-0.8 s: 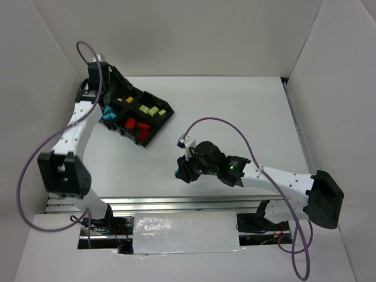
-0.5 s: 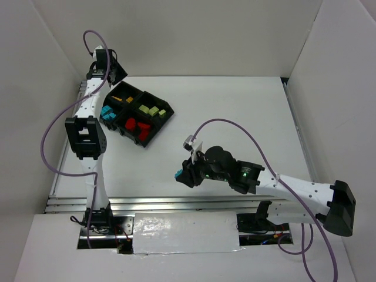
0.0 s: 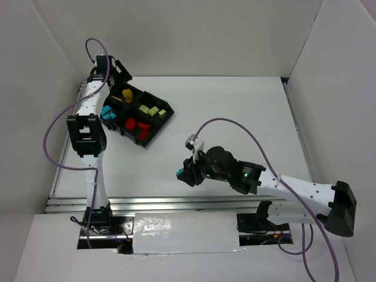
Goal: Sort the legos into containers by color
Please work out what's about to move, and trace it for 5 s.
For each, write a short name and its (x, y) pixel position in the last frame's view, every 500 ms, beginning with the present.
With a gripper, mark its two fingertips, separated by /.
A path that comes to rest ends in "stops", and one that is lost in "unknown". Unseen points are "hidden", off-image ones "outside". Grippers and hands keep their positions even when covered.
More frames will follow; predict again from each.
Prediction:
teal lego brick: (180, 173) (183, 158) (184, 158) (184, 159) (186, 160) (191, 159) (193, 157) (193, 158) (192, 162) (189, 161) (175, 150)
robot's left gripper: (117, 89)/(130, 79) (138, 104)/(150, 95) (174, 147)/(183, 144) (186, 156)/(192, 155) (190, 157)/(194, 157) (189, 159)/(195, 159) (190, 166)/(194, 166) (184, 164)/(191, 164) (183, 156)/(190, 156) (187, 158)/(191, 158) (182, 152)/(186, 151)
robot's right gripper: (178, 177)/(182, 171) (181, 162)/(187, 158) (182, 161)/(188, 156) (181, 164)/(186, 159) (182, 165)/(187, 159) (189, 163)/(194, 157) (188, 160)/(192, 153) (189, 163)/(193, 156) (187, 167)/(190, 159) (183, 164)/(186, 156) (178, 165)/(190, 146)

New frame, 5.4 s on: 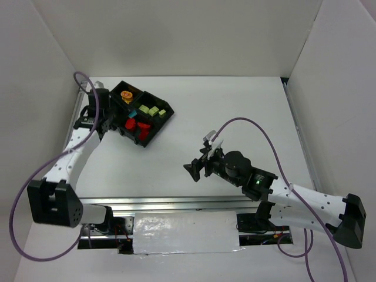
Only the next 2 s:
teal lego brick: (132, 114) (113, 103) (105, 109) stops
robot's left gripper: (128, 113)/(133, 108) (107, 103)/(112, 97) (102, 111)/(113, 97) (104, 118)/(124, 108) (84, 147)/(107, 139)
robot's right gripper: (184, 165)/(199, 150) (184, 169)/(200, 156) (187, 167)/(203, 156) (221, 138)/(243, 138) (272, 149)/(290, 151)

